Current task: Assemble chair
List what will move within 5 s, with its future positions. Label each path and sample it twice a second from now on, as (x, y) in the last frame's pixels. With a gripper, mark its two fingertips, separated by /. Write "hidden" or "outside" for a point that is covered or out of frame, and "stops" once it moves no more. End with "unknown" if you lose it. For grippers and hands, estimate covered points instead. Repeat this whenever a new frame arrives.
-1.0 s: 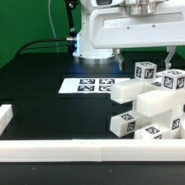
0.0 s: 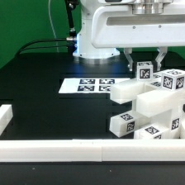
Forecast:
white tagged cube nut: (145, 71) (146, 71) (148, 72) (149, 72) (149, 72) (149, 72) (149, 73) (154, 73) (159, 74) (161, 74) (161, 74)
white chair assembly: (157, 106) (156, 106) (155, 106) (155, 106) (155, 106) (155, 106) (154, 106) (152, 106) stops
gripper: (137, 70)/(152, 70) (138, 69)/(152, 71) (143, 70)/(152, 72) (136, 69)/(162, 72) (131, 71)/(166, 71) (135, 73)/(163, 72) (142, 73)/(157, 73) (148, 72)/(161, 75) (155, 72)/(163, 75) (161, 72)/(163, 76) (157, 70)/(168, 77)

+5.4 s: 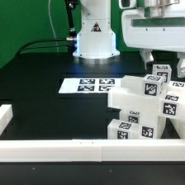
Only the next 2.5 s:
white chair assembly: (151, 107) (152, 107) (151, 106) (148, 104) (146, 105) (146, 106)
gripper: (153, 71)/(178, 76) (146, 76)/(181, 78) (155, 77)/(172, 79) (160, 78)/(171, 80) (160, 78)/(173, 81) (155, 77)/(179, 82)

